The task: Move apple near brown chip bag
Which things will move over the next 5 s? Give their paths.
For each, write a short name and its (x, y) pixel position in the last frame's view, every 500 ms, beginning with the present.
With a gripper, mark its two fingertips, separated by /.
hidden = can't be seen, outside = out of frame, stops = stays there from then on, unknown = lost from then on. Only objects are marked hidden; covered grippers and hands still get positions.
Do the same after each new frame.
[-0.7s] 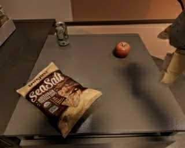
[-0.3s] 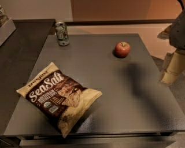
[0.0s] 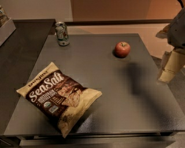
red apple: (123, 50) (123, 50) (123, 50) (123, 50) (123, 50) (123, 50) (123, 50) (122, 50) (121, 49) (116, 48) (106, 52)
robot gripper: (162, 83)/(157, 35) (149, 75)/(152, 35) (137, 68)/(146, 34) (128, 64)/(140, 35) (121, 62)/(135, 37) (118, 61)/(131, 38) (116, 59)/(129, 40) (117, 57)/(125, 44) (116, 55)/(122, 44) (113, 55)/(118, 43) (104, 60)/(107, 47)

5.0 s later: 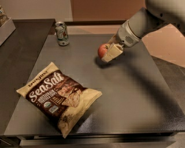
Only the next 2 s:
red apple: (106, 52) (97, 61) (91, 66) (88, 69) (87, 70)
robot gripper: (104, 60)/(107, 47) (96, 69)/(97, 55) (91, 75)/(91, 60) (88, 78)/(88, 63) (88, 79)/(86, 64)

